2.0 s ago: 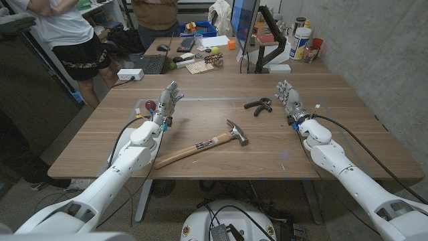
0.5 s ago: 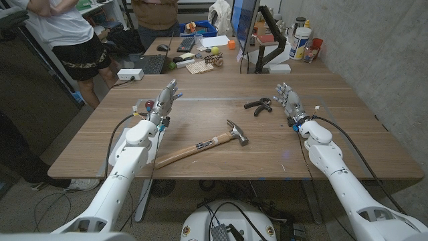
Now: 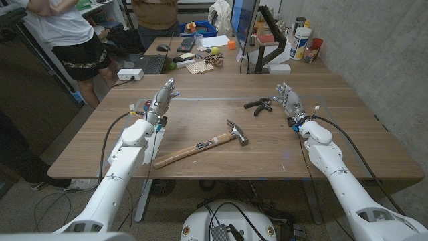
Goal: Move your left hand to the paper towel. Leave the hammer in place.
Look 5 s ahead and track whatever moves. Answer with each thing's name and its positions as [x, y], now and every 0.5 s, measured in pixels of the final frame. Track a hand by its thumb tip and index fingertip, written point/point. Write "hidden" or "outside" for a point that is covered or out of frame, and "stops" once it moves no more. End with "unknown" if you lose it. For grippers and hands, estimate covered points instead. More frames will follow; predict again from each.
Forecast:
left robot hand: [174, 87]/[172, 78] [171, 84]/[169, 76] [168, 81]/[166, 74] [166, 78]/[163, 71] [164, 76]/[161, 69] [163, 76]/[160, 68] [162, 77]/[159, 68] [162, 78]/[158, 68] [160, 80]/[156, 68] [159, 81]/[155, 68] [158, 84]/[154, 69]
right robot hand: [274, 98]/[278, 85] [273, 98]/[277, 85] [272, 98]/[276, 85] [271, 98]/[275, 85] [271, 98]/[275, 85] [270, 98]/[274, 85] [269, 97]/[273, 85] [269, 97]/[272, 84] [267, 97]/[271, 84] stops

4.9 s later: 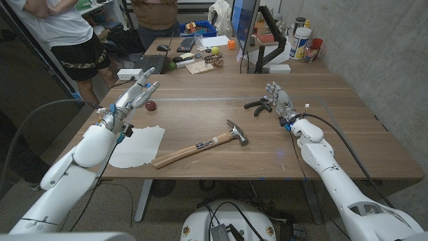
left robot hand: [158, 83]/[154, 68] [159, 87]/[155, 71] [159, 90]/[156, 74] [159, 94]/[155, 77] [157, 96]/[154, 80] [153, 100]/[150, 85] [149, 103]/[144, 89] [145, 106]/[141, 92] [142, 109]/[138, 96] [139, 112]/[135, 99] [137, 115]/[133, 102]

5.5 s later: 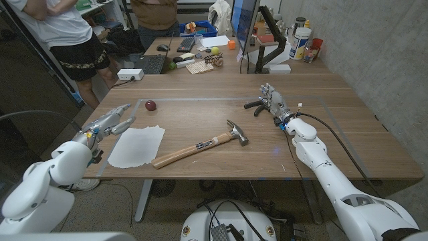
left robot hand: [134, 118]/[130, 105] [133, 119]/[129, 106] [132, 120]/[128, 108] [131, 122]/[127, 110] [131, 123]/[127, 112] [130, 126]/[127, 115] [130, 127]/[127, 117] [130, 128]/[127, 118] [131, 129]/[128, 119] stops

